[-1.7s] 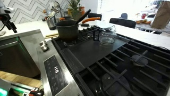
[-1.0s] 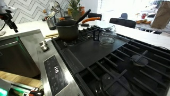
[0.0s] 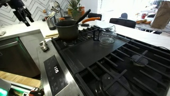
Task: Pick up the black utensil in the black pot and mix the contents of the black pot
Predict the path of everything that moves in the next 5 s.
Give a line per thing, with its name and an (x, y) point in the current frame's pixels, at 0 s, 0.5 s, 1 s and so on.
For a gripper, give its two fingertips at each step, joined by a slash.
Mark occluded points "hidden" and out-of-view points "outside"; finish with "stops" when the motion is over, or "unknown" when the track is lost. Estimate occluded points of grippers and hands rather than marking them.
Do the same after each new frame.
gripper: (29, 26)/(33, 23) (32, 25)/(36, 21) (33, 23)/(38, 18) (42, 20)/(47, 14) (54, 18)/(59, 12) (58, 19)/(63, 13) (65, 19)/(70, 14) (73, 20)/(78, 16) (78, 22)/(82, 18) (79, 22)/(81, 20) (80, 21)/(82, 19)

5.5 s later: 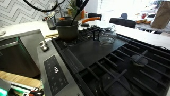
black cooking utensil: (75, 17) (72, 16) (69, 16) (72, 16) (76, 15) (72, 16) (68, 16) (66, 16) (69, 16) (71, 17) (69, 17)
gripper: (79, 13)/(80, 12) (76, 8)/(76, 7) (73, 8)/(73, 7) (74, 7)/(75, 7) (79, 3)/(80, 4) (75, 8)/(75, 7) (70, 9)/(70, 9) (68, 9)/(67, 9) (71, 9)/(71, 10) (75, 8)/(75, 8) (71, 8)/(71, 8)

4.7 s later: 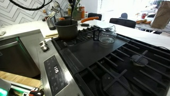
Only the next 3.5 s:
black cooking utensil: (71, 17) (66, 17) (73, 20) (76, 22) stops
gripper: (74, 8)/(73, 8) (68, 9)/(67, 9) (65, 12)/(65, 12) (68, 12)/(68, 12) (69, 8)/(68, 8) outside/(61, 0) outside outside

